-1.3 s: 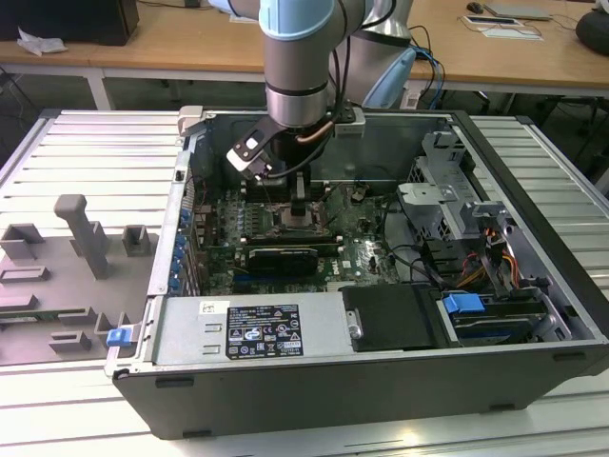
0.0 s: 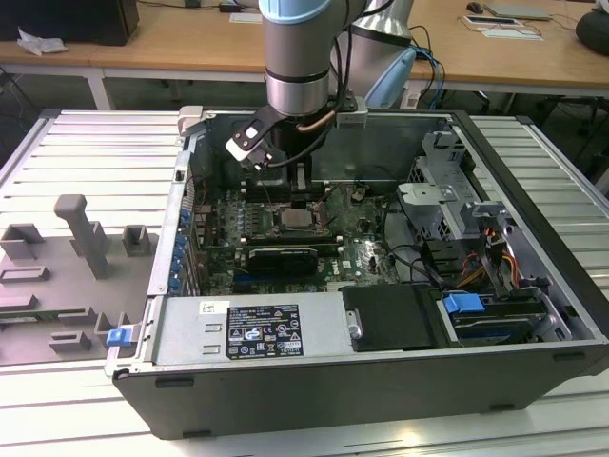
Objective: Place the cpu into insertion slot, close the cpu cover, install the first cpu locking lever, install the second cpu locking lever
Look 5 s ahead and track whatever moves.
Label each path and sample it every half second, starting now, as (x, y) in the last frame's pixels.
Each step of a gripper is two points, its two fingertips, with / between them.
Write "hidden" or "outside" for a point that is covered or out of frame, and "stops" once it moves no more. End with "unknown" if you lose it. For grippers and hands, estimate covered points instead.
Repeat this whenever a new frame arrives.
gripper: (299, 209)/(299, 209) (299, 207)/(299, 207) (300, 204)/(300, 204) (301, 199)/(301, 199) (306, 198)/(306, 198) (309, 198)/(309, 198) (310, 196)/(310, 196) (311, 194)/(311, 194) (314, 191)/(313, 191) (315, 191)/(315, 191) (324, 191)/(324, 191)

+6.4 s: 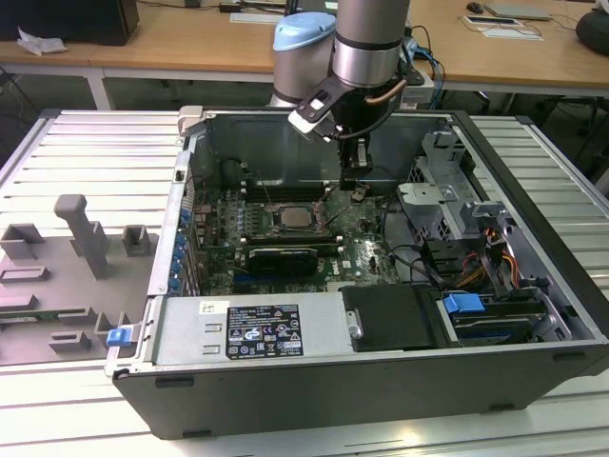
metal CPU socket cover: (333, 204) (333, 204) (333, 204) (333, 204) (333, 204) (333, 204) (331, 203) (328, 202) (324, 201) (320, 200) (307, 209)
gripper: (346, 190)/(346, 190) (348, 191)/(348, 190) (352, 191)/(352, 191) (356, 192)/(356, 191) (358, 194)/(358, 194) (355, 198)/(355, 198) (352, 198)/(352, 198) (347, 199)/(347, 199) (342, 201)/(342, 201) (338, 202)/(338, 202) (331, 204)/(331, 203)

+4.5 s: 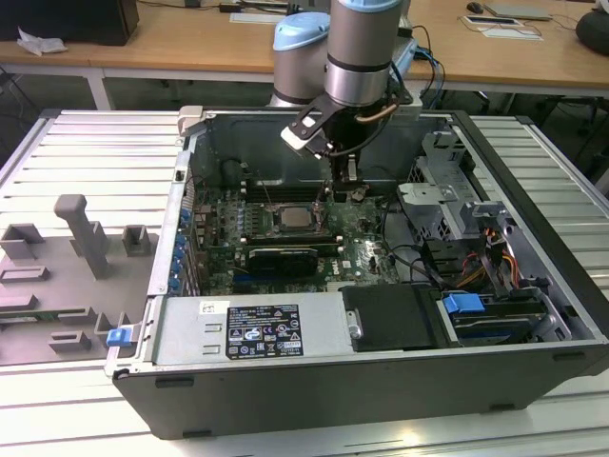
metal CPU socket cover: (320, 200) (307, 209) (298, 218) stops
gripper: (338, 202)/(338, 202) (331, 204)/(331, 203) (324, 205)/(324, 205) (318, 207)/(318, 207) (310, 212)/(310, 212) (304, 211)/(303, 211) (300, 211)/(300, 211) (299, 211)/(299, 211) (298, 211)/(298, 211) (298, 207)/(298, 206) (299, 190)/(299, 190)

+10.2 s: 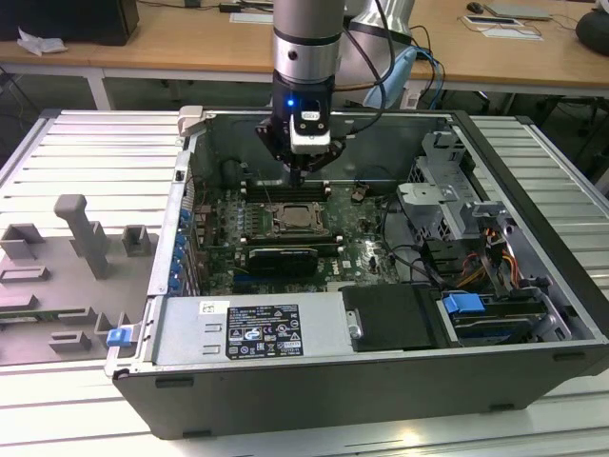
gripper: (297, 187)/(297, 187) (297, 187)/(296, 187) (296, 187)/(296, 187) (296, 187)/(296, 187) (295, 187)/(295, 187) (290, 187)/(290, 187) (285, 188)/(284, 188) (280, 188)/(279, 188) (269, 188)/(269, 188) (261, 189)/(261, 189) (256, 189)/(255, 189)

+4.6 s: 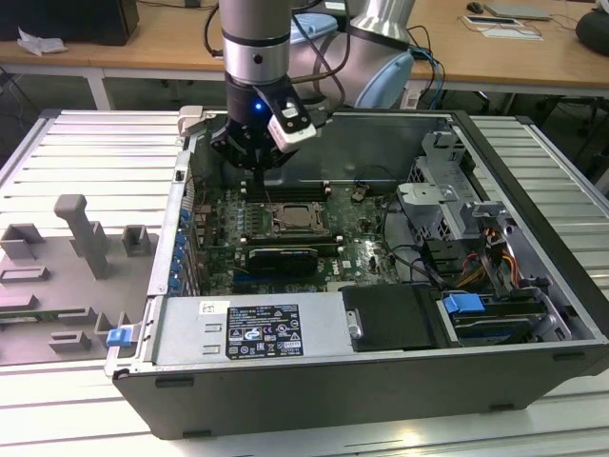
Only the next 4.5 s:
thin metal CPU locking lever: (265, 189) (265, 189) (265, 189) (265, 189) (265, 189) (267, 188) (276, 189) (292, 195) stops
gripper: (260, 189)/(259, 189) (255, 189)/(255, 189) (253, 188)/(253, 188) (253, 186)/(252, 186) (252, 184)/(252, 184) (256, 183)/(255, 183) (268, 183)/(268, 183) (282, 183)/(281, 183) (286, 183)/(286, 183) (287, 185)/(287, 185)

